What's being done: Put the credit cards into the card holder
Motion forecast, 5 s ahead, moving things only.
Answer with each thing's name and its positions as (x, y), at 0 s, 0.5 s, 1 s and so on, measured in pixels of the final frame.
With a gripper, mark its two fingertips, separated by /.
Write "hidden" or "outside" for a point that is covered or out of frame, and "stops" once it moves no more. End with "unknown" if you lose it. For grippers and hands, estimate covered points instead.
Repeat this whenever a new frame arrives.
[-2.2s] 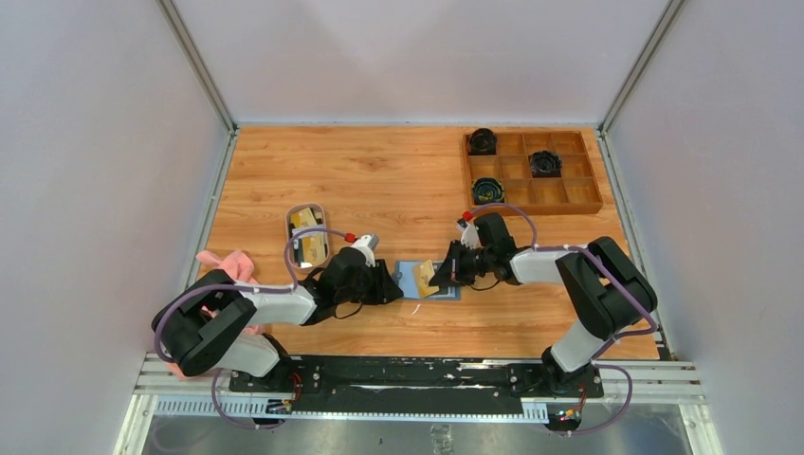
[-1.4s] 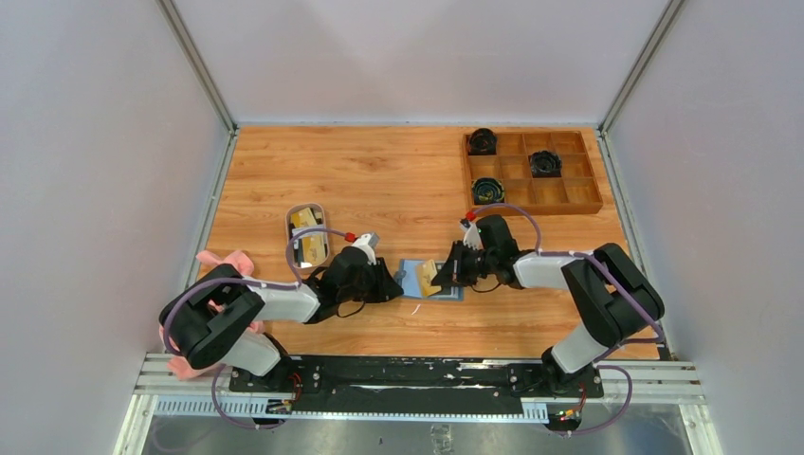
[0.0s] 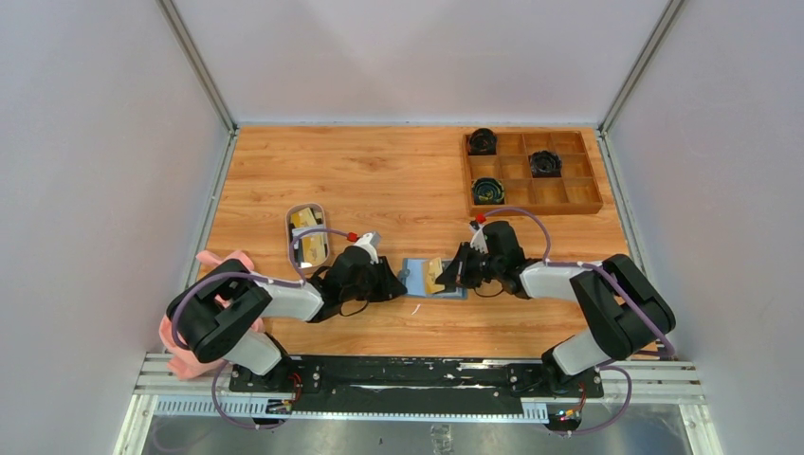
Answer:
robot's left gripper: (401, 289)/(406, 289) (404, 289)/(409, 289) (405, 290)/(410, 289) (405, 290)/(410, 289) (405, 290)/(410, 289) (405, 290)/(410, 289) (405, 290)/(410, 289) (405, 289)/(410, 289) (394, 291)/(403, 290) (374, 273)/(390, 275) (351, 270)/(378, 274)
robot's right gripper: (437, 280)/(437, 280) (436, 279)/(436, 279) (432, 278)/(435, 279) (431, 279)/(439, 279) (422, 285)/(434, 282) (419, 285)/(433, 280) (417, 287)/(431, 280) (415, 290)/(429, 282) (416, 289)/(429, 275) (422, 282)/(429, 264) (432, 265)/(434, 261)

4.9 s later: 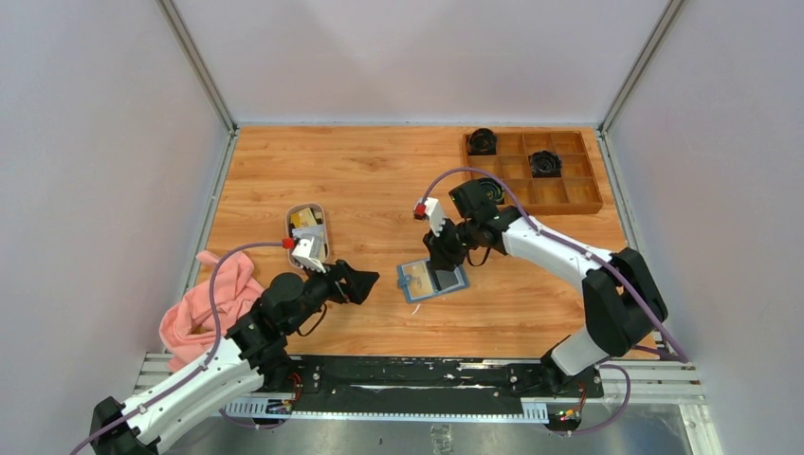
robot's left gripper: (350, 266)/(377, 271) (362, 278)/(385, 282) (369, 279)/(389, 281) (375, 279)/(393, 282) (386, 286)/(404, 287) (412, 290)/(428, 293) (423, 292)/(438, 292) (405, 286)/(422, 285) stops
robot's right gripper: (431, 267)/(434, 260) (433, 271)/(433, 271) (427, 274)/(427, 274) (429, 270)/(430, 267) (433, 273)/(435, 268) (435, 273)/(436, 268) (438, 270)/(440, 266) (437, 274)/(439, 271) stops

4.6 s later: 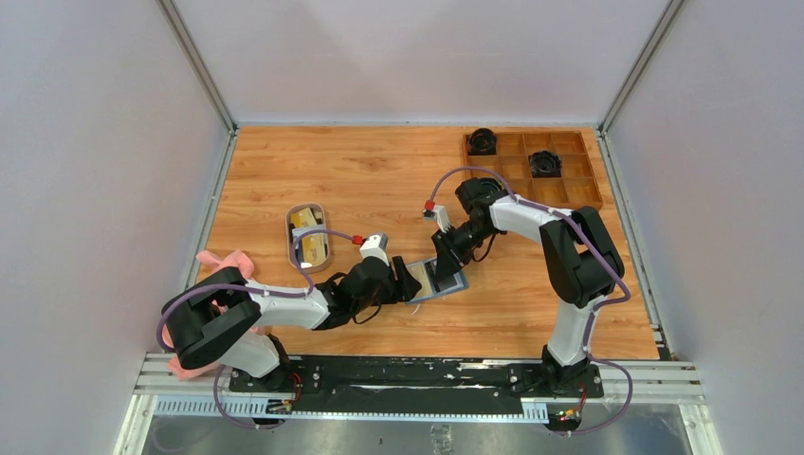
robot's left gripper: (403, 284)/(420, 283) (403, 284)/(419, 281) (404, 283)/(417, 281) (404, 286)/(418, 283) (407, 286)/(420, 284) (409, 286)/(420, 284) (412, 283)/(420, 281) (415, 280)/(425, 279) (418, 278)/(431, 276) (427, 275)/(442, 273) (423, 272)/(436, 270)

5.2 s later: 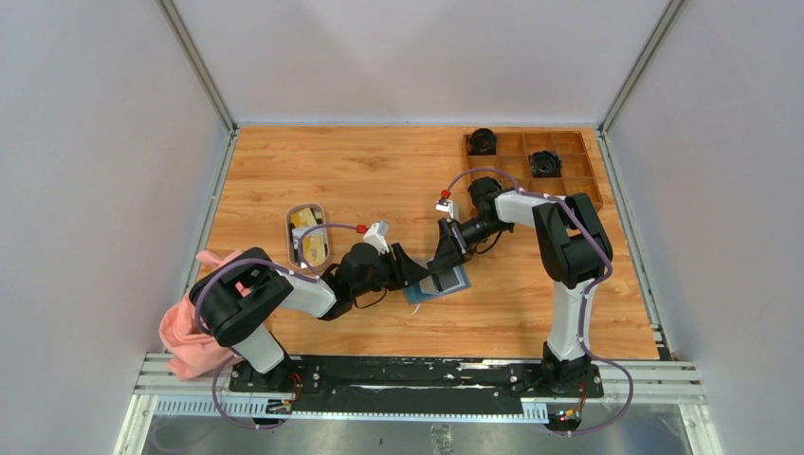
robot's left gripper: (420, 272)/(429, 270) (412, 270)/(420, 267) (411, 268)/(416, 267) (412, 266)/(417, 265) (406, 280)/(415, 277) (404, 280)/(416, 276) (409, 279)/(415, 277) (412, 292)/(420, 291) (408, 288)/(418, 286) stops

